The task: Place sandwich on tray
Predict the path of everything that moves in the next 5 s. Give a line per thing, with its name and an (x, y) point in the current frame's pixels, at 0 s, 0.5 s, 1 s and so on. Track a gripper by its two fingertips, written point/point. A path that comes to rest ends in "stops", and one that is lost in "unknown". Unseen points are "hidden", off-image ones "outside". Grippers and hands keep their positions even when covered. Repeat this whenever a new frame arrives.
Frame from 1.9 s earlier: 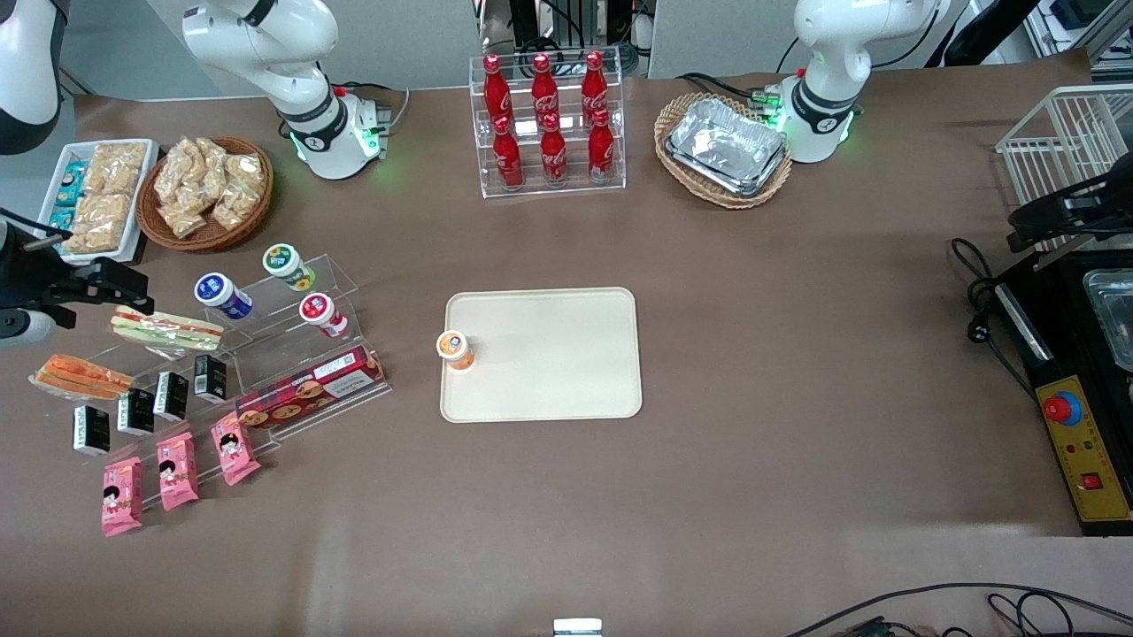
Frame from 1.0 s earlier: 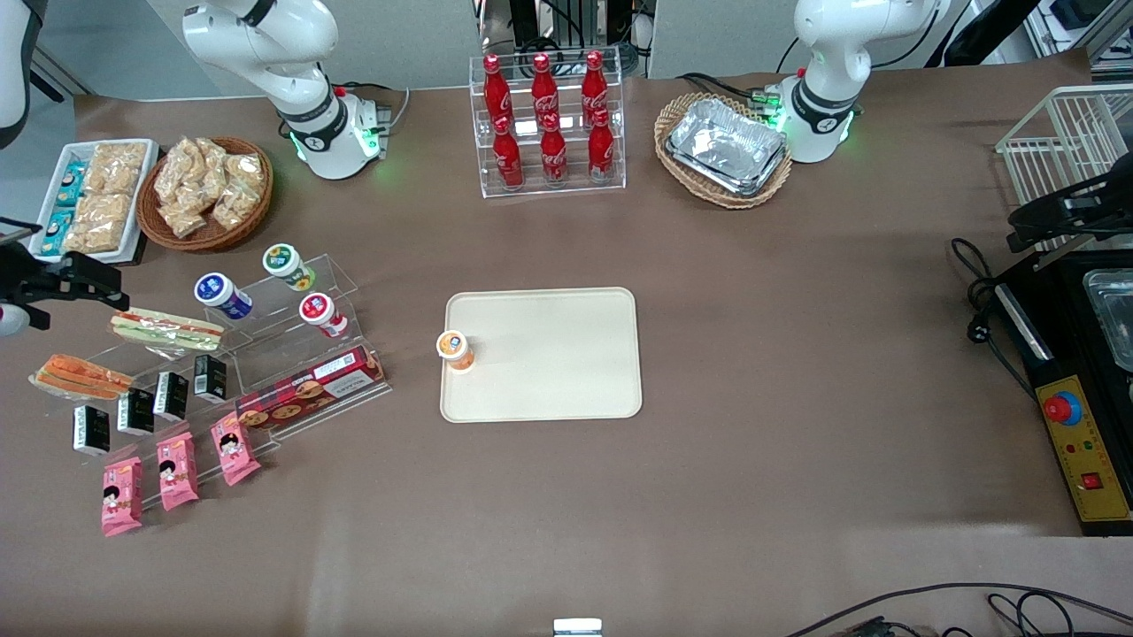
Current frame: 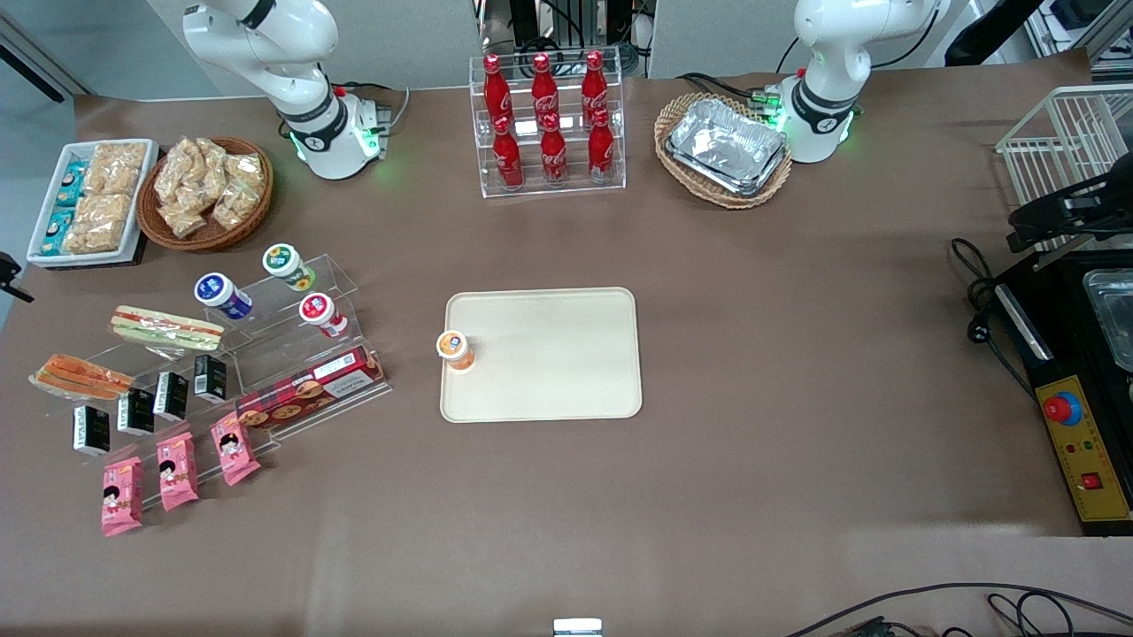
gripper: outside/(29, 298) outside/(10, 318) outside outside/(15, 344) (8, 404)/(41, 349) (15, 407)/(45, 352) (23, 405)/(48, 351) (29, 409)/(57, 357) (50, 414)/(78, 364) (67, 408)/(86, 376) (68, 404)/(81, 382)

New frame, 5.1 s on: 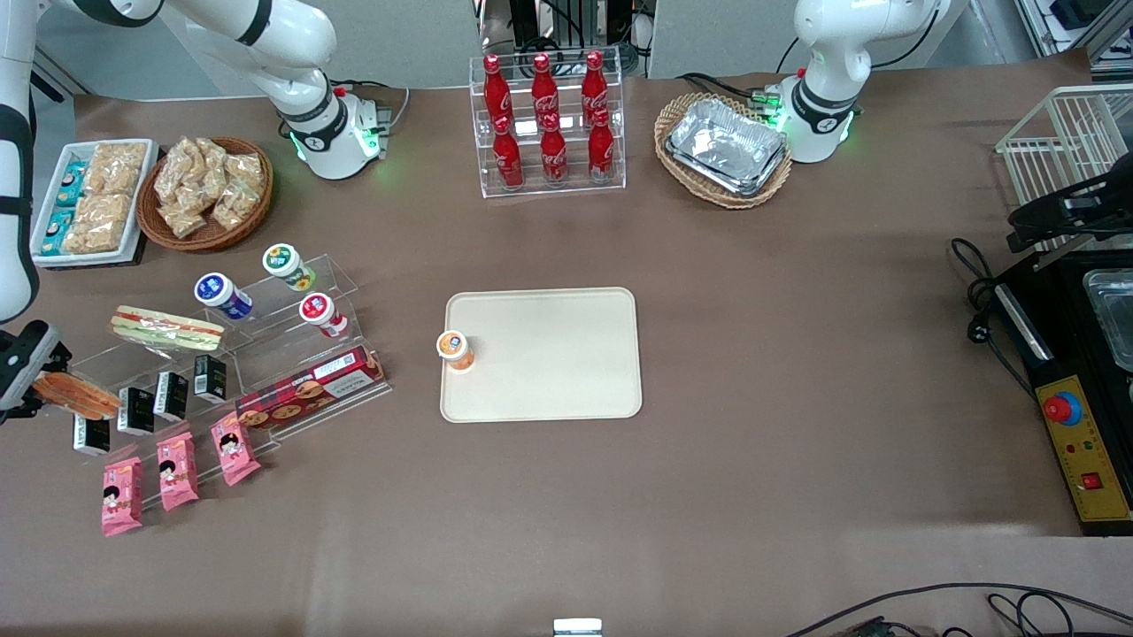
wrapped orange-filled sandwich: (74, 393) (49, 382) (91, 377) (193, 387) (392, 375) (508, 377) (560, 365) (546, 367) stops
gripper: (65, 404)/(77, 383) (41, 386)/(50, 373) (53, 378)/(64, 365) (179, 392)/(190, 380) (379, 368)/(390, 357) (499, 372)/(507, 361) (569, 356)/(572, 345) (553, 373)/(553, 361) (551, 376)/(550, 365) (555, 387)/(550, 359) (553, 396)/(545, 352)

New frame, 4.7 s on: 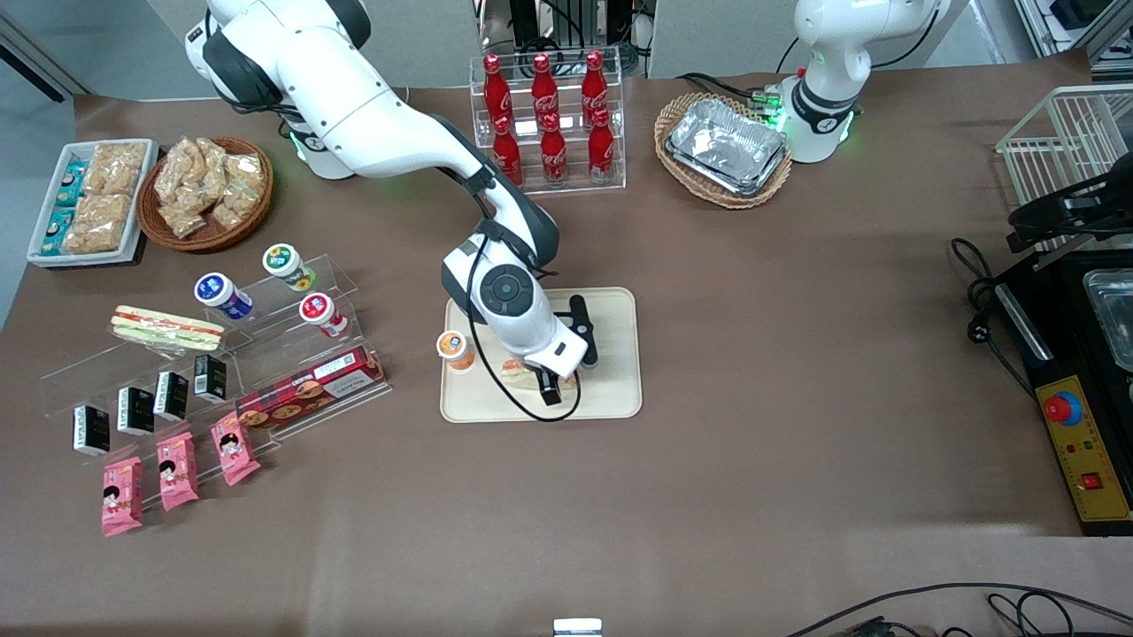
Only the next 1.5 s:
gripper: (555, 395)/(547, 353) (552, 386)/(544, 340) (498, 365)/(497, 310) (346, 363)/(381, 305)

